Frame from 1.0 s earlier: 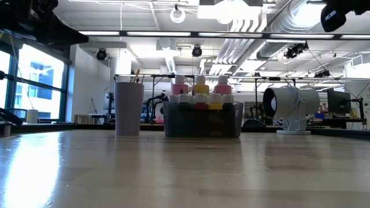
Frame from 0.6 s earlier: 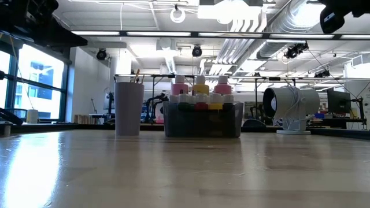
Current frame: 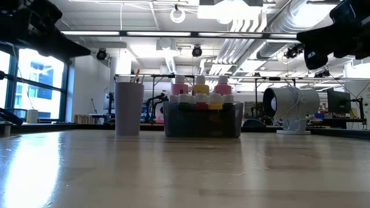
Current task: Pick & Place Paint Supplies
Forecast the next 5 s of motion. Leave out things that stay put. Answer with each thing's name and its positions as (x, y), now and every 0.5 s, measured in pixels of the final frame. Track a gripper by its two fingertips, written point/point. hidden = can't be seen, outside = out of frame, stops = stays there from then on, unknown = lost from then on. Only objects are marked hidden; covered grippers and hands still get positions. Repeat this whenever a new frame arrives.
robot's left gripper: (90, 53)/(90, 53) (96, 63)/(96, 63) stops
robot's right gripper: (298, 36)/(298, 36) (292, 49)/(292, 49) (287, 54)/(287, 54) stops

